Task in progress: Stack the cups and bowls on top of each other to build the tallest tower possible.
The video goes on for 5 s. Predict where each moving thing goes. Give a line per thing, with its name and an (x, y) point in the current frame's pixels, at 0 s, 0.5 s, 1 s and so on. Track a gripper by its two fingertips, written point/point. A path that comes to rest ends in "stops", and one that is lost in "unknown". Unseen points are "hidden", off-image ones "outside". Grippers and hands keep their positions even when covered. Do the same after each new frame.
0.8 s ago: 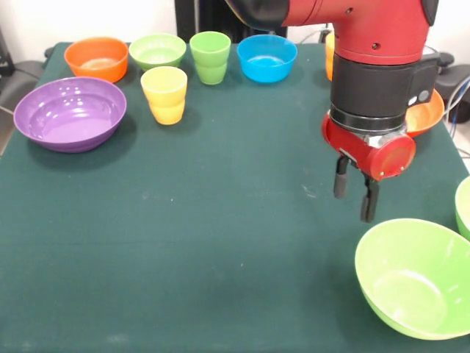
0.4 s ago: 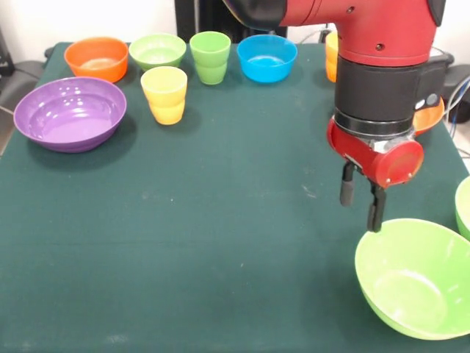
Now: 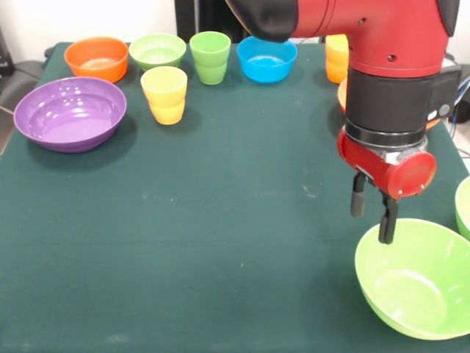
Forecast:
large light green bowl: (425, 279) (425, 279) (425, 279) (425, 279) (422, 278) (419, 278) (423, 282) (400, 270) (345, 239) (300, 218) (278, 195)
robot gripper: (357, 215)/(385, 242) (362, 225)/(391, 252) (358, 228)/(384, 256) (354, 229)/(378, 257) (357, 232)/(375, 253) (363, 236)/(373, 248) (370, 234)/(379, 247) (353, 220)/(361, 233) (301, 195)/(309, 207) (259, 178)/(267, 189) (248, 151)/(255, 161)

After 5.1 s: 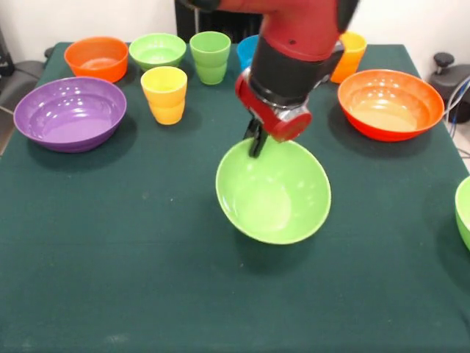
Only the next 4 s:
large light green bowl: (273, 190) (263, 135) (234, 120) (195, 123) (170, 129) (179, 150) (189, 163) (198, 169) (164, 154)
robot gripper: (245, 146)/(253, 156) (242, 83)/(249, 94) (222, 66)/(228, 79) (184, 68)/(192, 82) (166, 72)/(170, 86) (176, 93)/(181, 107) (191, 105)/(195, 119) (205, 113)/(207, 127) (213, 106)/(215, 137)

